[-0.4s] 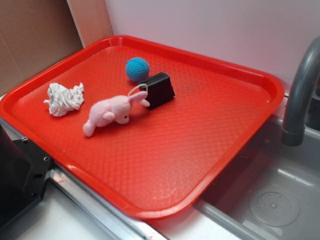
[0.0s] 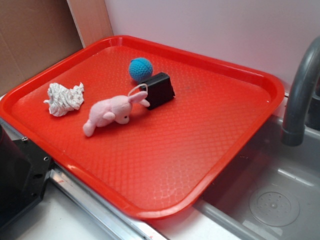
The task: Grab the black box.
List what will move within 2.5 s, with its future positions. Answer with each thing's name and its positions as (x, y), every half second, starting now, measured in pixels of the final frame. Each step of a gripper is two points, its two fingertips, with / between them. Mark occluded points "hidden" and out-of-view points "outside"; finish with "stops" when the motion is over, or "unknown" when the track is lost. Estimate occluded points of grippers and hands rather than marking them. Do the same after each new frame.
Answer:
black box: (157, 91) (157, 91) (157, 91) (157, 91) (150, 82) (111, 32)
robot's right gripper: outside (98, 32)/(120, 42) (136, 73)/(160, 85) (155, 85)/(182, 96) (159, 89)/(176, 95) (118, 24)/(135, 24)

